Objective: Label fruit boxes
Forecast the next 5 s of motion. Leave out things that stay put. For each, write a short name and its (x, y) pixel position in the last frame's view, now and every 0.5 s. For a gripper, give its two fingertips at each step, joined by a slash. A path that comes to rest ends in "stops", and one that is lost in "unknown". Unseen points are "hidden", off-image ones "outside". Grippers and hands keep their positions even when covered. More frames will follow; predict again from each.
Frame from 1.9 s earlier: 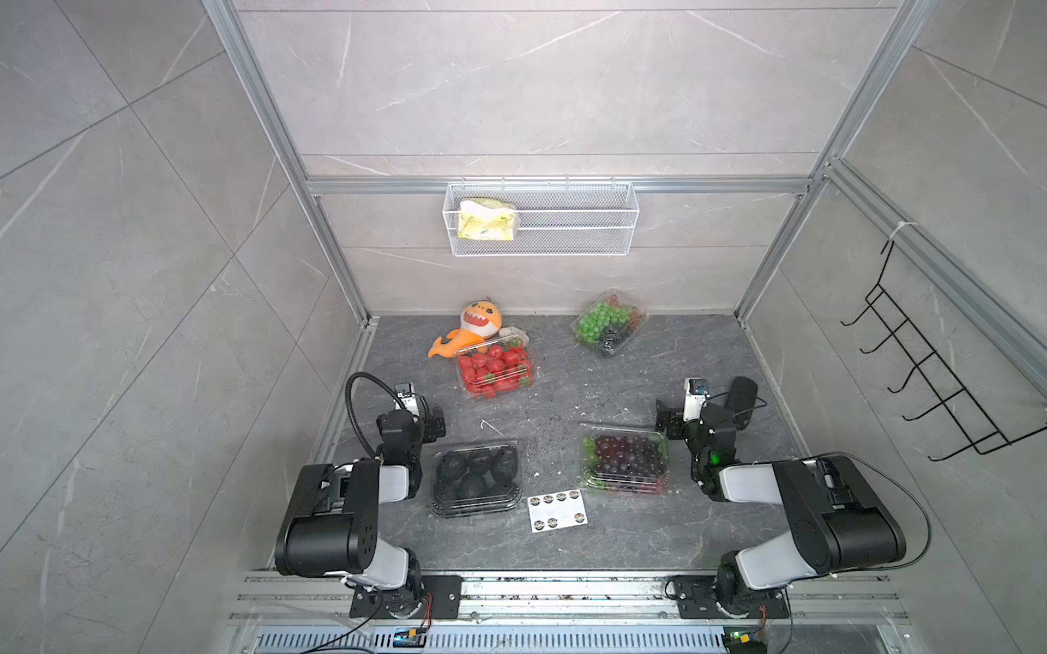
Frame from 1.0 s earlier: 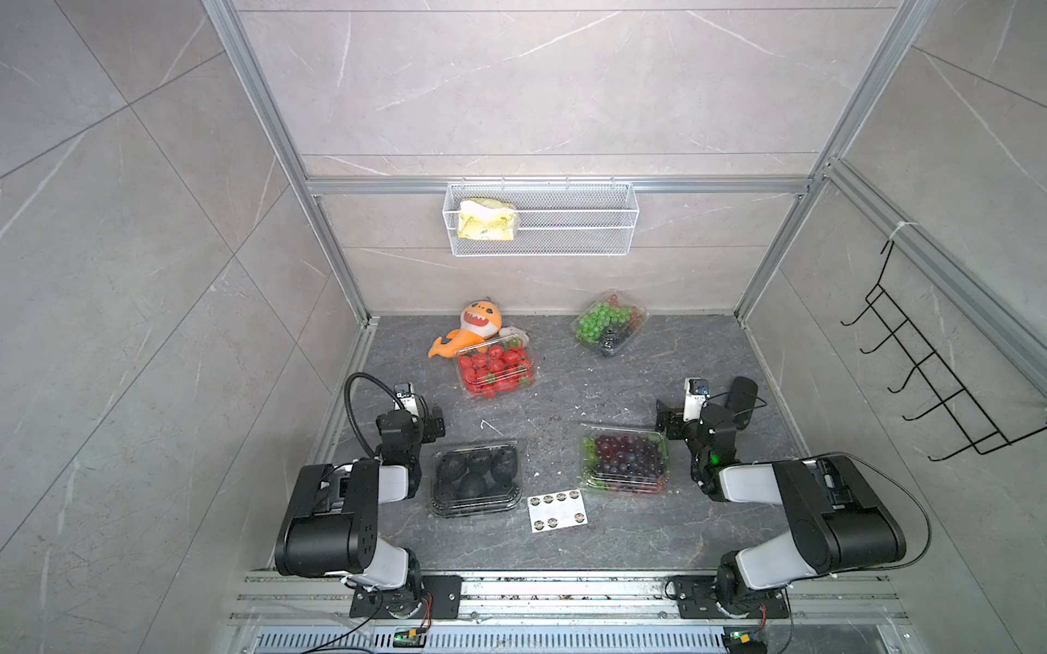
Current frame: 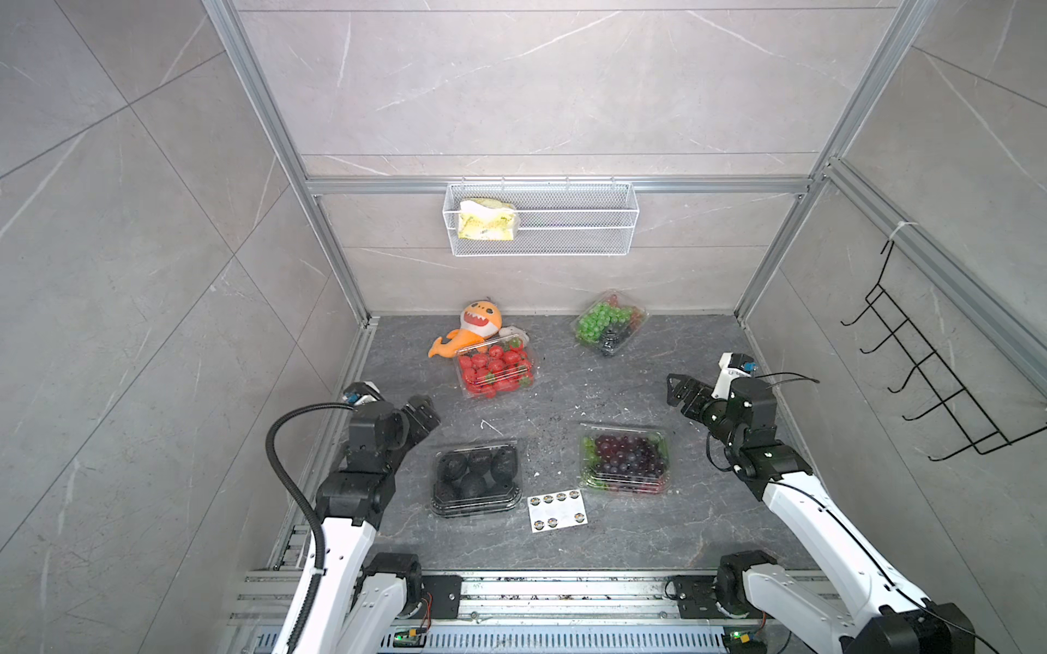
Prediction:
robot's left gripper: (396, 425)/(429, 399) (476, 486)/(511, 478) (511, 522)/(540, 520) (507, 530)/(525, 527) (529, 518)/(536, 516) (534, 513)/(539, 512) (519, 522)/(534, 521) (527, 518)/(535, 517) stops
robot's right gripper: (669, 377)/(703, 391) (609, 449)/(640, 444) (568, 528)/(596, 511) (563, 527)/(589, 517) (562, 512)/(586, 508) (558, 512)/(580, 509) (558, 512)/(579, 509) (554, 513)/(574, 510) (553, 517)/(570, 515) (553, 512)/(567, 511) (555, 505)/(566, 505)

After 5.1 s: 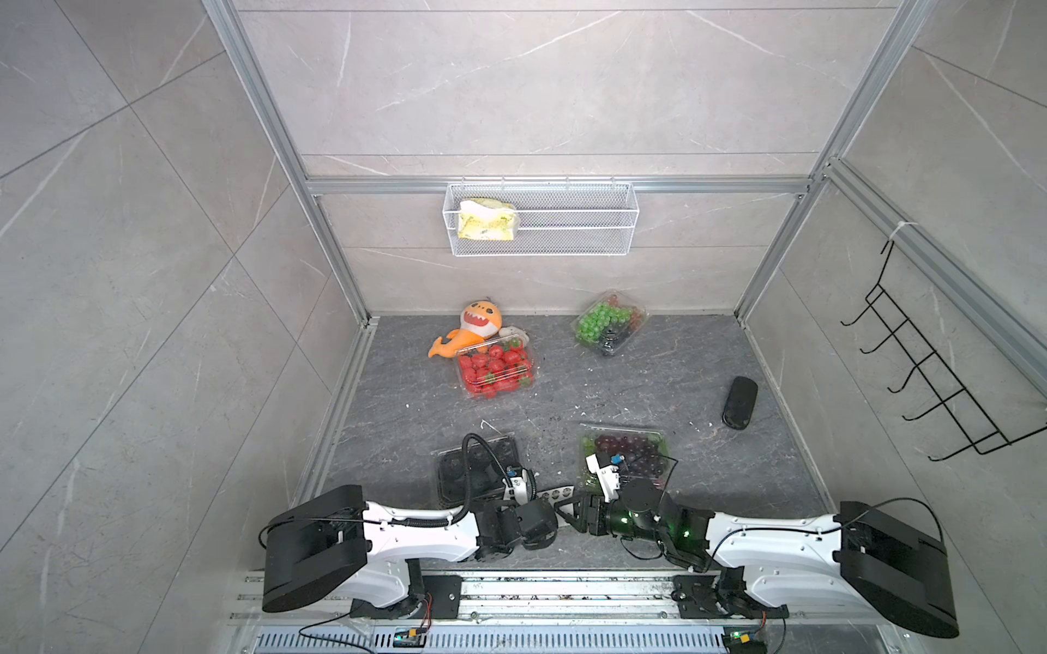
white sticker sheet: (553, 507) (552, 506) (549, 468) (553, 431) (544, 420) (540, 420) (536, 416) (538, 410) (547, 395) (545, 387) (543, 379)
robot's left gripper: (528, 518)/(534, 517) (526, 519)/(533, 518) (522, 480)/(554, 481) (511, 406)/(532, 405) (531, 398)/(544, 400) (539, 405)/(545, 407) (542, 404)/(543, 404) (533, 395)/(534, 395) (546, 379)/(546, 379) (542, 369)/(543, 368) (536, 366)/(536, 366)
robot's right gripper: (554, 507)/(566, 507) (564, 510)/(564, 510) (563, 465)/(564, 465) (569, 435)/(570, 434) (558, 414)/(559, 414) (556, 412)/(556, 412) (560, 405)/(565, 396) (576, 405)/(583, 402) (578, 373)/(578, 372) (560, 386)/(559, 384) (557, 392)/(555, 390)

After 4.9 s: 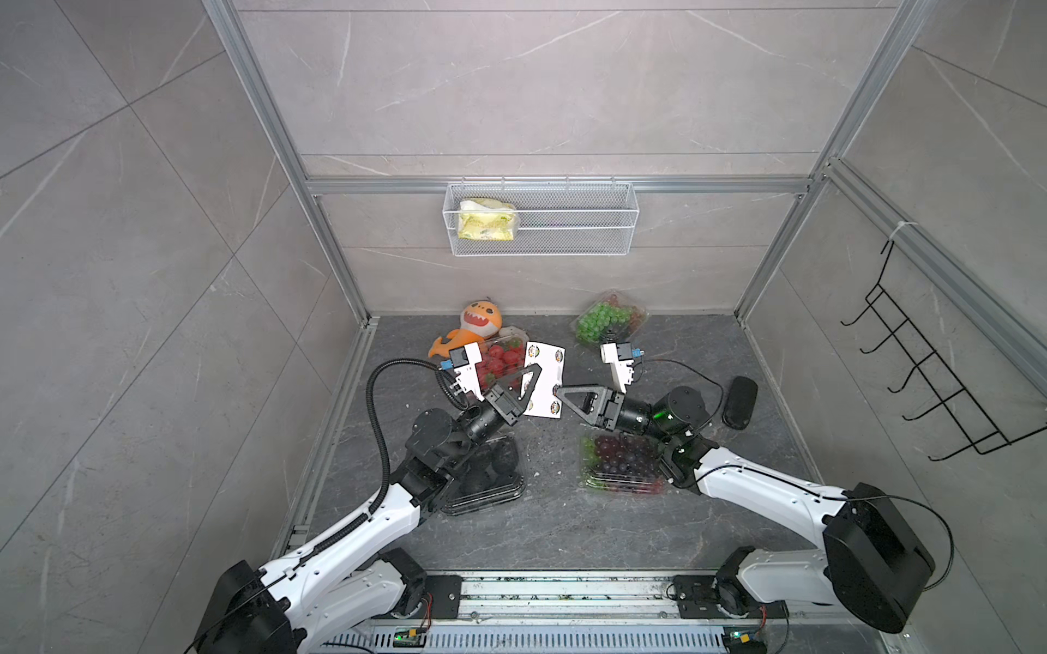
robot's left gripper: (538, 366)/(539, 366) (536, 366)/(536, 366) (536, 366)/(537, 366) (536, 366)/(537, 366) (535, 366)/(536, 366) (535, 371)/(540, 370) (532, 387)/(540, 388) (531, 378)/(537, 379) (537, 377)/(540, 377) stops

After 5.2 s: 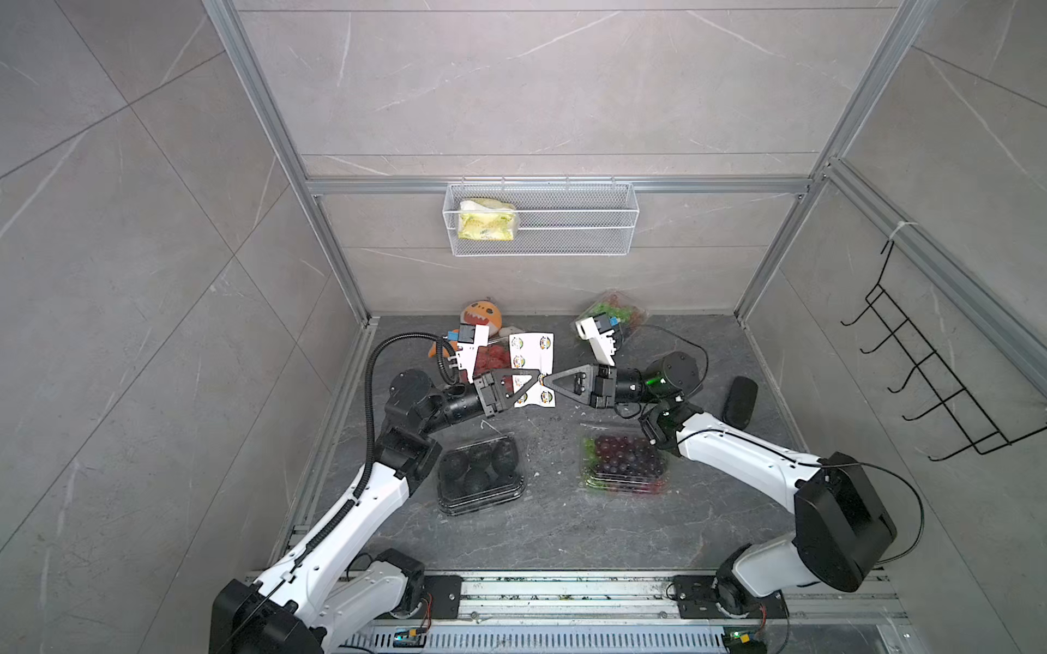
white sticker sheet: (532, 371) (532, 371) (533, 373) (533, 374) (532, 374) (530, 373) (528, 374) (512, 373) stops
robot's left gripper: (540, 375)/(540, 375) (539, 375)/(540, 375) (537, 378)/(537, 378) (537, 379)/(537, 379) (537, 378)/(537, 378) (538, 377)/(538, 377) (537, 379)/(538, 379) (516, 375)/(516, 375) stops
robot's right gripper: (543, 381)/(543, 381) (543, 381)/(542, 381) (546, 384)/(542, 382) (554, 382)/(553, 381) (548, 382)/(547, 382) (542, 384)/(542, 384) (541, 385)/(540, 384) (569, 385)/(572, 381) (538, 390)/(550, 381) (517, 385)/(531, 375) (517, 384)/(528, 376)

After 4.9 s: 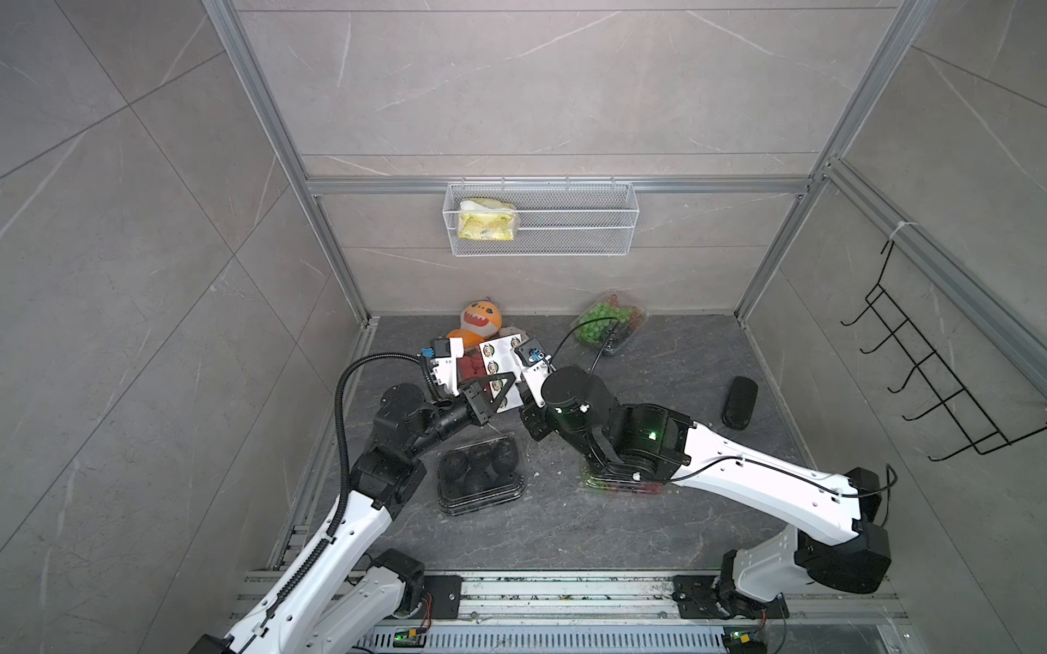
white sticker sheet: (505, 373) (505, 373) (505, 373) (506, 374) (507, 374) (507, 375) (506, 376) (504, 376) (499, 378) (497, 385) (497, 396)
robot's left gripper: (513, 376)/(514, 376) (513, 377)/(514, 377) (514, 377)/(515, 377) (510, 379)/(510, 379) (512, 379)/(513, 379) (513, 380)/(513, 380) (512, 380)/(513, 380) (512, 380)/(512, 380) (506, 381)/(506, 381) (504, 389)/(505, 389) (504, 399)/(504, 399)
robot's right gripper: (518, 385)/(529, 377) (519, 380)/(528, 374) (526, 375)/(527, 375) (553, 369)/(553, 368) (522, 395)/(536, 384) (517, 389)/(527, 381) (519, 385)/(525, 381) (524, 381)/(524, 380) (565, 377)/(566, 377) (614, 428)/(615, 427) (634, 447)/(634, 446)

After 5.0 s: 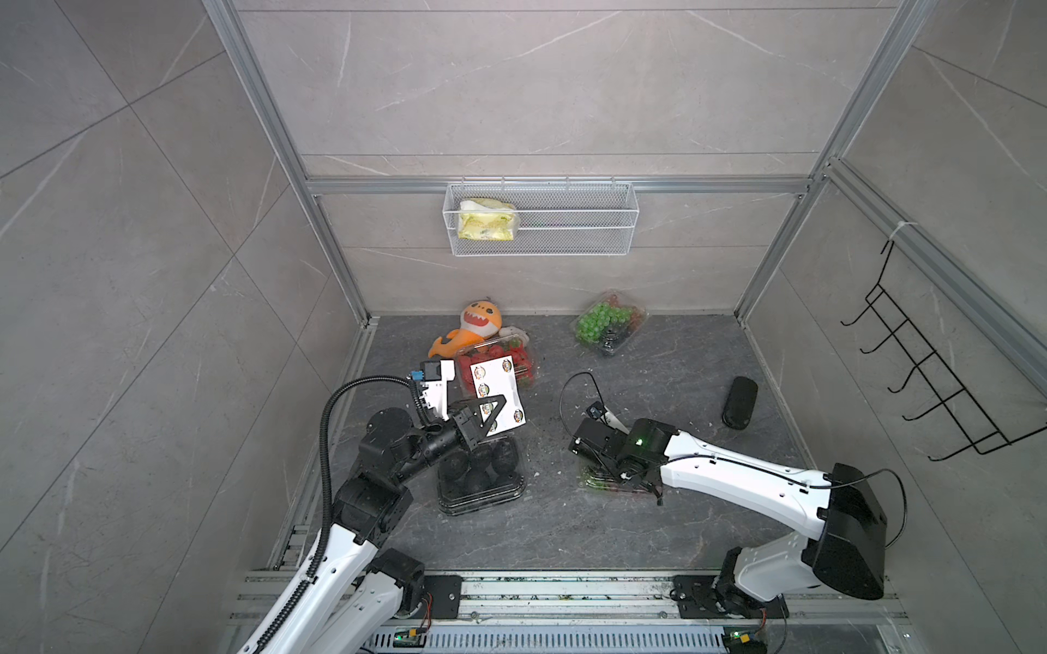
robot's left gripper: (504, 399)/(504, 399) (503, 403)/(504, 403) (503, 404)/(504, 404) (503, 404)/(504, 404) (503, 404)/(504, 404) (503, 404)/(504, 404) (503, 404)/(504, 404) (503, 404)/(504, 404) (504, 404)/(504, 404) (516, 404)/(516, 404) (526, 383)/(526, 383)
robot's right gripper: (634, 447)/(634, 446) (633, 449)/(634, 449) (629, 453)/(629, 452) (623, 456)/(624, 456) (618, 460)/(628, 451) (622, 454)/(633, 446) (622, 453)/(632, 445) (620, 458)/(630, 450) (619, 450)/(632, 442) (571, 418)/(585, 411) (544, 406)/(552, 400)

